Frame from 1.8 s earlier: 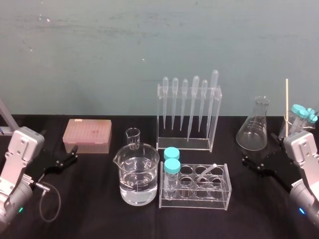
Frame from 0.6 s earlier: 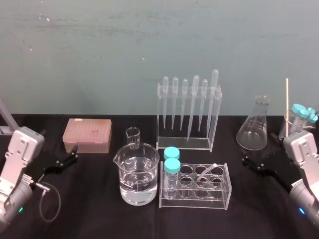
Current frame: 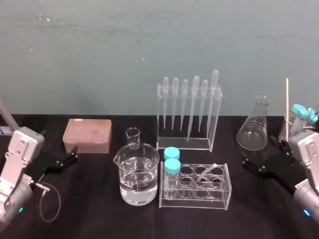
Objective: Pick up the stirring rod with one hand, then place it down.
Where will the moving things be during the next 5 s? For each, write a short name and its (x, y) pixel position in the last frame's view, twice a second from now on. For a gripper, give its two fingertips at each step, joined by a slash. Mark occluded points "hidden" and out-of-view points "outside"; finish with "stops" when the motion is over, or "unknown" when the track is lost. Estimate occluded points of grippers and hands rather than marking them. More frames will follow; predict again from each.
translucent white stirring rod: (202, 177) (202, 177) (202, 177) (202, 177) (202, 177) (204, 175) (206, 173) (208, 170) (212, 165) (217, 151) (229, 129)
robot's right gripper: (242, 152)/(268, 138) (239, 173)/(262, 155) (215, 182)/(233, 159) (193, 175)/(210, 151) (191, 176)/(208, 152) (194, 171)/(205, 156) (200, 166)/(203, 162) (202, 164)/(204, 162) (204, 156)/(206, 153) (209, 144)/(211, 141) (223, 117)/(224, 115)

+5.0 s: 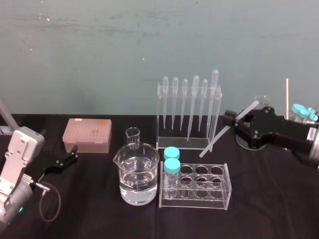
translucent white stirring rod: (229, 129) (231, 132) (233, 135) (233, 136) (232, 136) (231, 135) (230, 135) (227, 135) (225, 139) (220, 141) (214, 141)
robot's right gripper: (223, 117)/(224, 115) (225, 121)/(226, 118) (225, 124)/(227, 122) (226, 127)/(227, 124) (224, 126)/(225, 124) (222, 125)/(224, 123) (222, 126)/(223, 123) (219, 126)/(221, 124) (217, 129)/(218, 126) (212, 131)/(213, 129) (206, 132)/(207, 129)

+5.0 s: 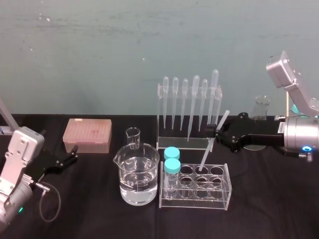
translucent white stirring rod: (214, 141) (212, 148) (210, 154) (208, 158) (207, 161) (206, 163) (204, 166) (201, 168) (199, 170) (196, 172) (196, 172)
robot's right gripper: (206, 132)/(207, 129) (203, 143)/(204, 141) (201, 145)/(202, 143) (199, 151)/(200, 149) (199, 156)/(200, 154) (197, 158)/(200, 151) (193, 164)/(201, 146) (197, 171)/(206, 148) (215, 168)/(227, 144) (253, 140)/(280, 129) (257, 145)/(284, 138)

